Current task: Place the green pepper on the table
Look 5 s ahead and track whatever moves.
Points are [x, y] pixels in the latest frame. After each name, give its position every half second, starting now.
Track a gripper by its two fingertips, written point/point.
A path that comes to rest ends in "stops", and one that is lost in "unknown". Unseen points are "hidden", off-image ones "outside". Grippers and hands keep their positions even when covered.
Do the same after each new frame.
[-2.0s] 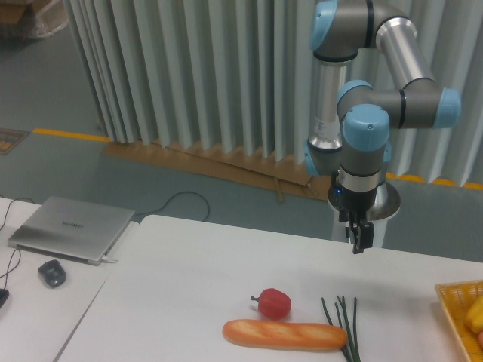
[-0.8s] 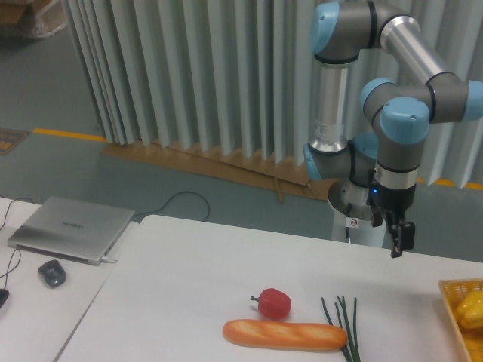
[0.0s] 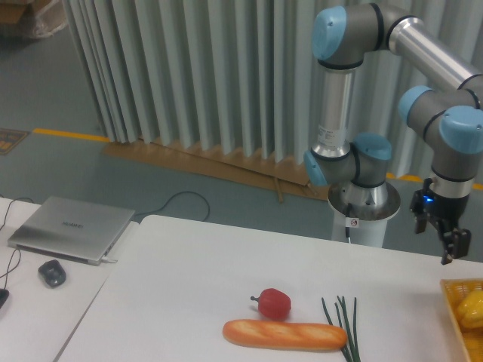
black two-finger gripper: [446, 263]/[442, 249] [460, 265]/[459, 252] [476, 269]/[475, 256] outside outside outside outside outside outside outside outside

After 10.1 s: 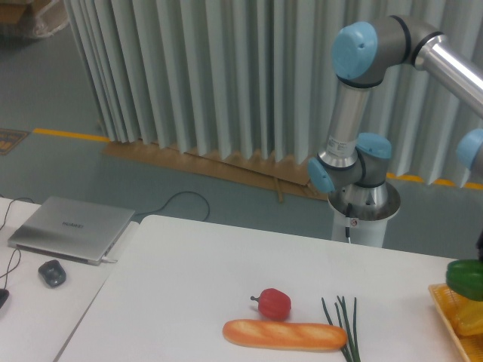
green pepper: [467, 279] [423, 276] [377, 286] [368, 309] [359, 332] [351, 354] [347, 354] [342, 357] stops
black two-finger gripper: outside [448, 292]/[438, 275] [401, 302]/[392, 284] [395, 322]/[384, 307] [389, 342]/[376, 330] [383, 360]/[368, 354] [377, 360]/[364, 350] [378, 360]/[365, 347] [388, 352]/[379, 335] [403, 332]/[397, 314] [389, 294]/[385, 279]

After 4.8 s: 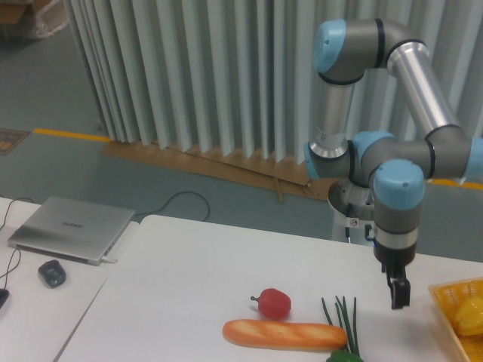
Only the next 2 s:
black two-finger gripper: [398, 308]/[393, 291] [378, 277]/[375, 263] [362, 261]/[361, 249] [359, 266]/[358, 254] [357, 270]/[355, 257]

